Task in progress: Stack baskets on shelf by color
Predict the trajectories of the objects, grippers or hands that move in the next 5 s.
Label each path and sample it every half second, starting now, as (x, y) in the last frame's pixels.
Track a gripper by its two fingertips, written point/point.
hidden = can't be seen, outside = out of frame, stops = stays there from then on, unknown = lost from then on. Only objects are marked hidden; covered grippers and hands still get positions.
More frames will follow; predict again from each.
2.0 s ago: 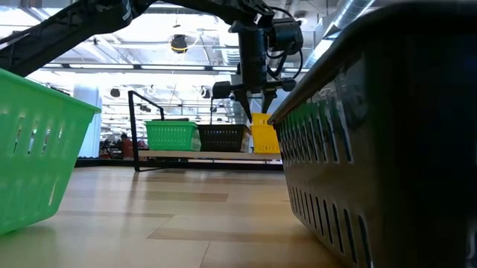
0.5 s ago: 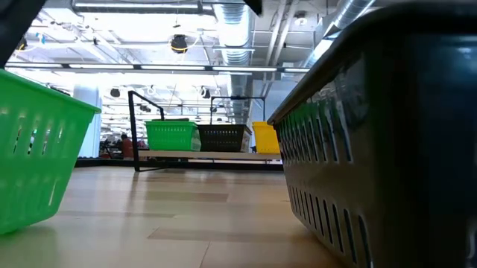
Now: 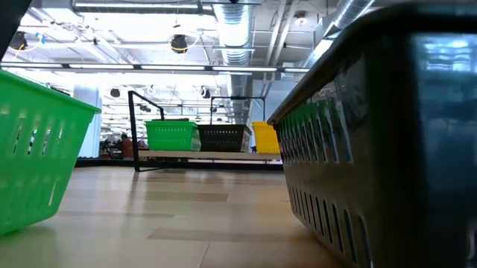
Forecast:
robot's left gripper: (235, 2)/(235, 2) (233, 26)/(233, 26) (245, 28)/(245, 28) (248, 27)/(248, 27) (246, 30)/(246, 30) stops
robot's right gripper: outside (426, 50)/(426, 51) (396, 89)/(396, 89) (375, 122)/(375, 123) (372, 157)/(370, 158) (369, 157)/(367, 157) (384, 168)/(382, 168) (380, 163)/(379, 163) (375, 170)/(374, 169) (381, 174)/(381, 173) (398, 146)/(398, 146)

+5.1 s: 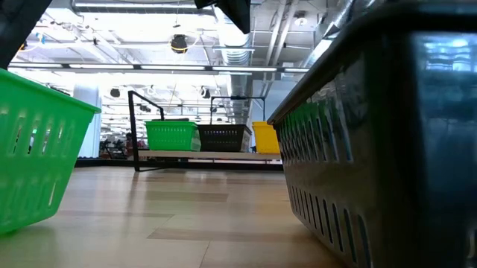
robot's left gripper: (246, 33)/(246, 33) (246, 33)/(246, 33) (245, 34)/(245, 34) (240, 36)/(240, 36) (240, 36)/(240, 36) (238, 36)/(238, 36) (261, 37)/(261, 37) (315, 54)/(315, 54) (328, 77)/(335, 72) (315, 117)/(324, 115) (312, 123)/(328, 114)
robot's right gripper: (402, 132)/(402, 132) (402, 86)/(402, 87) (364, 133)/(364, 133) (372, 159)/(372, 159) (362, 144)/(355, 147) (373, 69)/(367, 73) (413, 1)/(412, 9) outside outside outside outside

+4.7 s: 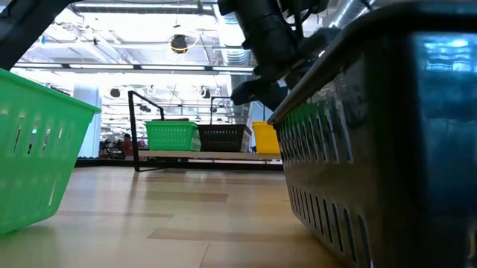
yellow plastic basket: hidden hidden hidden hidden hidden hidden (320, 49) (274, 43) (256, 62) (262, 86) (271, 90)
robot's left gripper: (299, 127)/(312, 122) (312, 123)/(328, 115) (310, 138)/(326, 131) (315, 150)/(332, 143) (320, 160)/(337, 153) (335, 167)/(338, 165) (307, 64)/(307, 64) (249, 38)/(249, 38) (253, 64)/(253, 64) (267, 89)/(267, 89) (274, 90)/(274, 90)

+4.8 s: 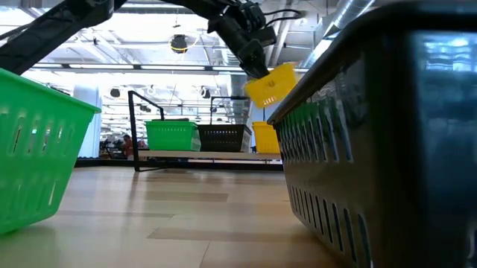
yellow plastic basket: (271, 85) (271, 98) (271, 106) (271, 105) (270, 114) (270, 116) (270, 123) (271, 132) stops
robot's left gripper: (274, 85)/(274, 85) (278, 101)/(278, 101) (270, 105)/(270, 105) (271, 103)/(271, 103) (270, 112)/(270, 112) (272, 113)/(272, 113) (269, 115)/(269, 115) (261, 77)/(261, 77) outside outside (95, 5)/(95, 5)
robot's right gripper: outside outside outside outside outside outside outside outside outside (290, 13)/(290, 13) (244, 116)/(244, 116)

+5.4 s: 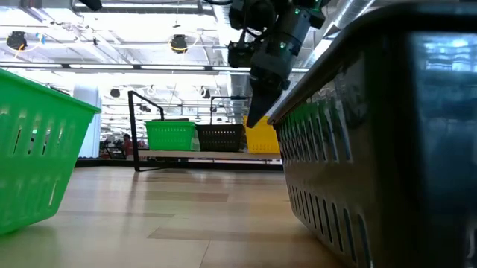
robot's left gripper: (99, 10)/(99, 10) (99, 11)/(99, 11) (102, 9)/(102, 9) (103, 10)/(103, 10) (144, 20)/(144, 20) (241, 54)/(241, 54) (316, 32)/(316, 32) (297, 39)/(303, 14) (300, 96)/(311, 73) (298, 101)/(310, 74) (293, 111)/(304, 92)
robot's right gripper: (246, 130)/(246, 130) (253, 135)/(253, 135) (259, 137)/(259, 137) (237, 86)/(237, 86) outside outside outside outside outside outside outside

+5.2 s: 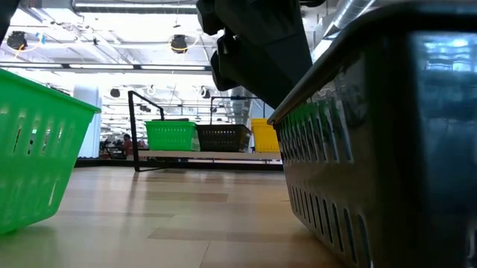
black plastic basket: (386, 141) (343, 150) (300, 159) (266, 161) (274, 162) (280, 163) stops
robot's left gripper: (292, 110)/(303, 90) (294, 161)/(305, 150) (279, 171)/(280, 171) (213, 157)/(214, 157) (241, 158)/(244, 158) (257, 140)/(272, 138) (225, 61)/(236, 60) outside (126, 26)/(135, 24) (117, 39)/(125, 38) (117, 38)/(125, 38)
robot's right gripper: outside outside outside outside outside outside outside (370, 44)/(370, 45) (314, 86)/(315, 89) (302, 135)/(306, 139) (297, 120)/(300, 124)

